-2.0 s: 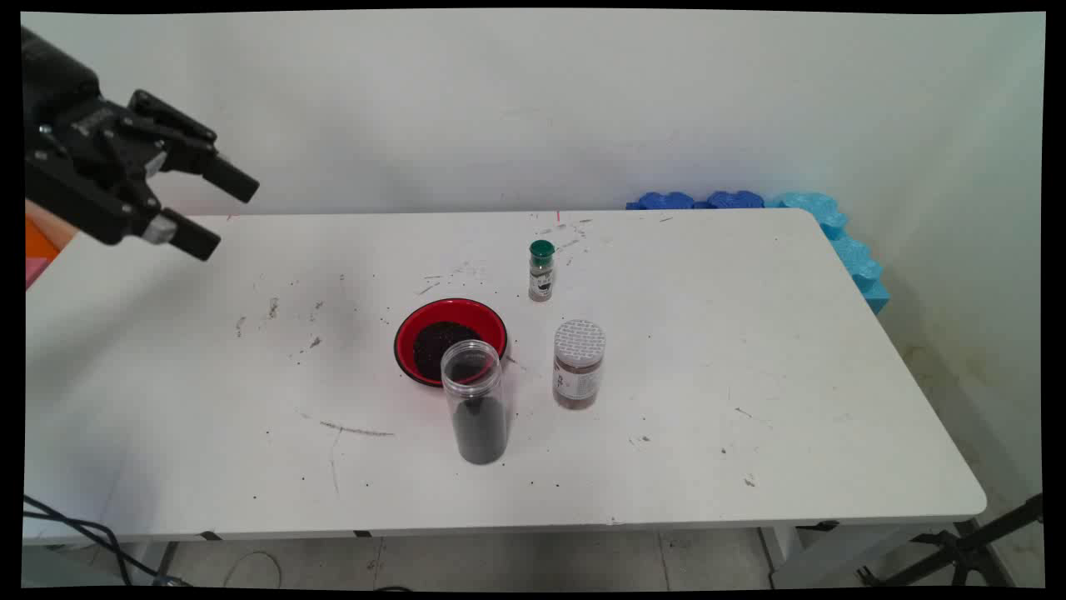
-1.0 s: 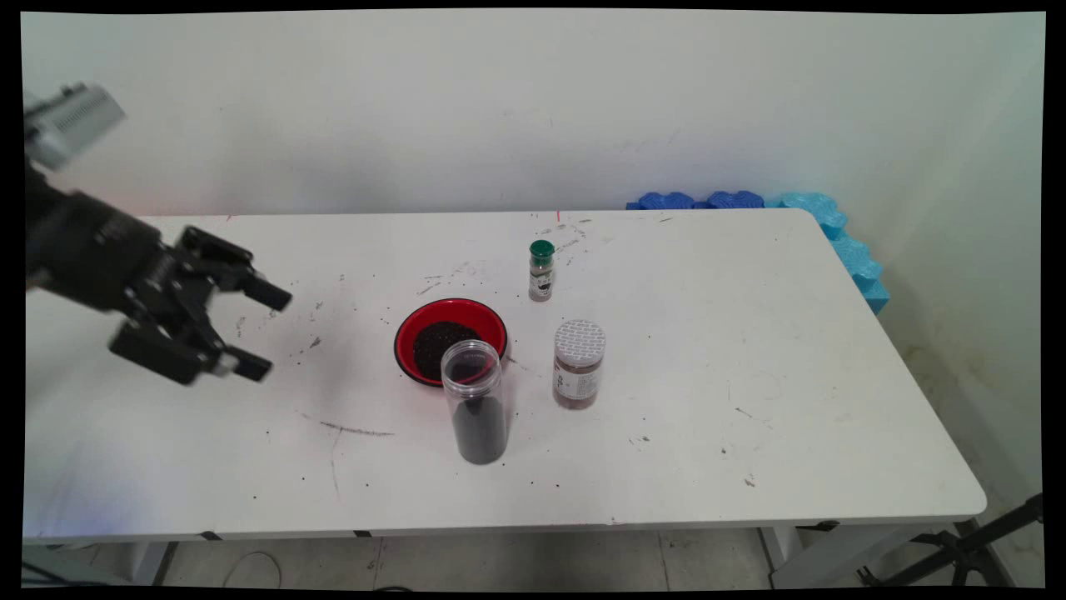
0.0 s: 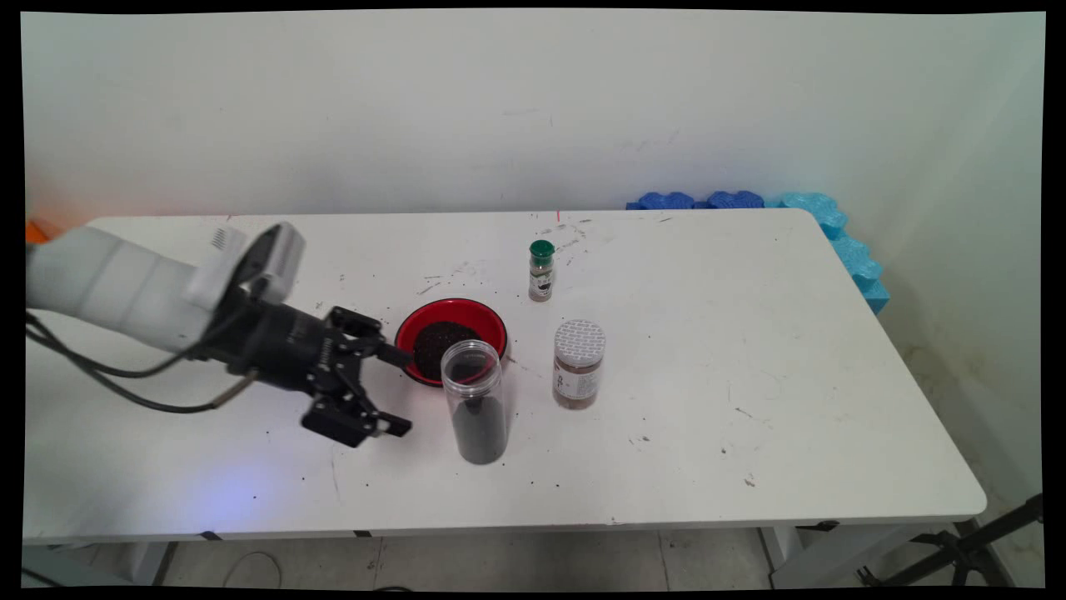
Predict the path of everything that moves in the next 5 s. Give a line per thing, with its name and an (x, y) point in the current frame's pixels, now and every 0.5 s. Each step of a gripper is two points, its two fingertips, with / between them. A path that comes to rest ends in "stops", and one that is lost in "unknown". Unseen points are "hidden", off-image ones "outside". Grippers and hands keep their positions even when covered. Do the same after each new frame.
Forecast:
tall clear jar with dark grains: (476, 403) (476, 403) (477, 403) (468, 399) (448, 390) (419, 362) (395, 327) (397, 321) (399, 315) (404, 316) (416, 318)
black two-finger gripper: (410, 428)/(411, 362) (453, 435)/(453, 369) (476, 433)/(475, 378) (473, 426)/(471, 382) (449, 420)/(450, 375) (420, 392)/(424, 349) (396, 353)/(403, 315) (402, 340)/(407, 311) (407, 327)/(412, 306) (414, 322)/(416, 311) (428, 317)/(415, 322)

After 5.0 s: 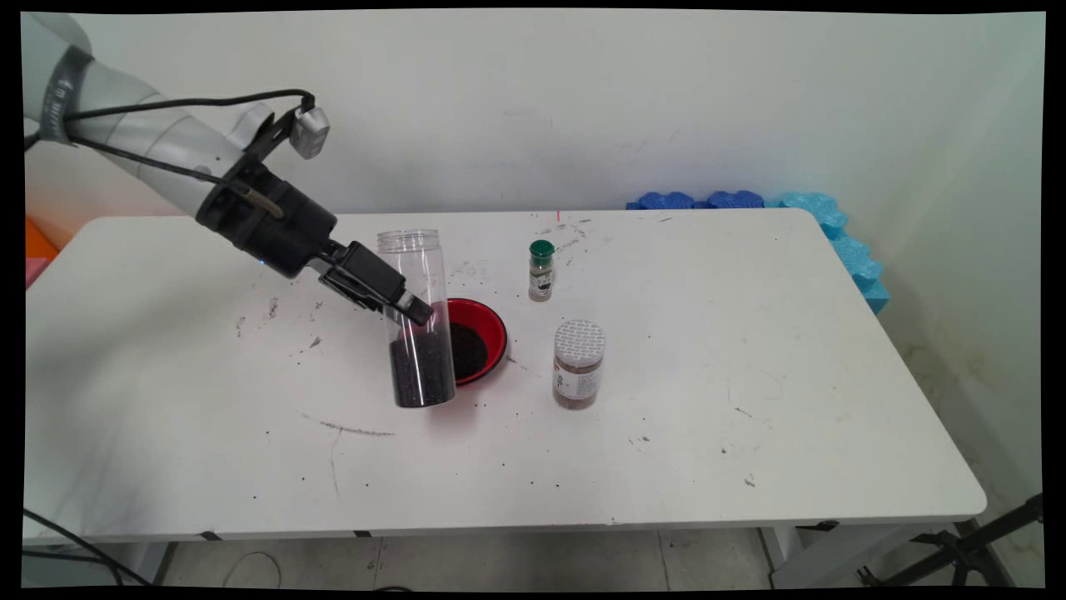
tall clear jar with dark grains: (416, 318) (412, 328) (418, 329) (426, 330) (436, 328) (446, 322) (458, 315) (473, 302) (483, 292) (488, 283) (494, 275)
black two-finger gripper: (428, 317)/(415, 322) (425, 325)/(399, 334) (431, 317)/(399, 342) (437, 309)/(401, 348) (446, 297)/(410, 343) (453, 289)/(419, 339) (463, 282)/(432, 332) (476, 269)/(447, 322) (483, 259)/(458, 312) (487, 250)/(463, 303) (491, 241)/(469, 295)

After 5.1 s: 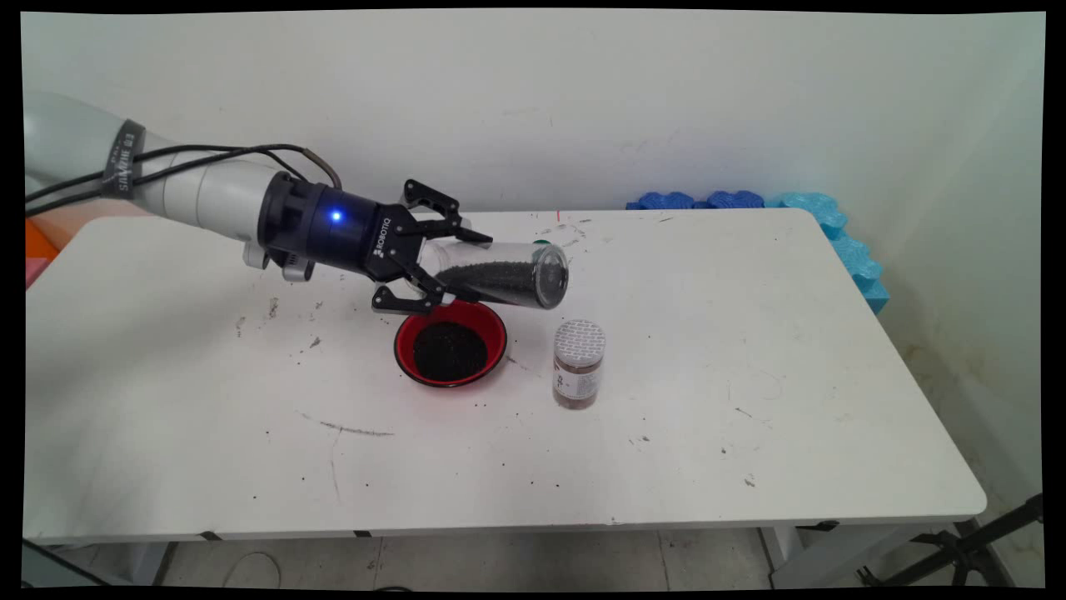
tall clear jar with dark grains: (495, 273) (497, 263) (498, 253) (500, 248) (499, 246) (496, 251) (489, 268) (482, 286) (477, 298) stops
black two-finger gripper: (491, 240)/(470, 293) (493, 232)/(474, 287) (495, 225)/(477, 279) (495, 220)/(478, 275) (494, 219)/(478, 274) (491, 224)/(474, 277) (488, 238)/(469, 289) (484, 252)/(464, 301) (481, 264)/(459, 310) (481, 272)/(458, 307) (480, 285)/(459, 301)

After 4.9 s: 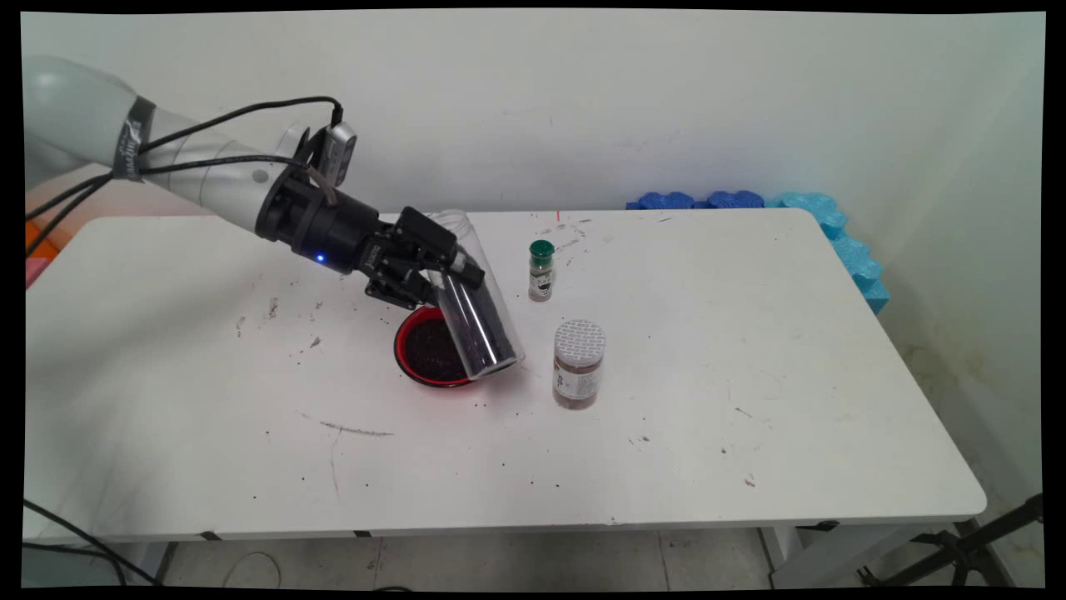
tall clear jar with dark grains: (471, 295) (463, 301) (457, 305) (460, 300) (467, 287) (473, 272) (475, 257) (476, 258) (474, 287) (472, 317) (475, 355)
black two-finger gripper: (481, 280)/(458, 302) (476, 298)/(461, 300) (468, 309)/(464, 296) (468, 310)/(469, 288) (472, 306)/(473, 277) (475, 299)/(478, 262) (478, 286)/(481, 246) (479, 290)/(482, 248) (477, 319)/(480, 277) (475, 349)/(479, 305) (480, 388)/(481, 342)

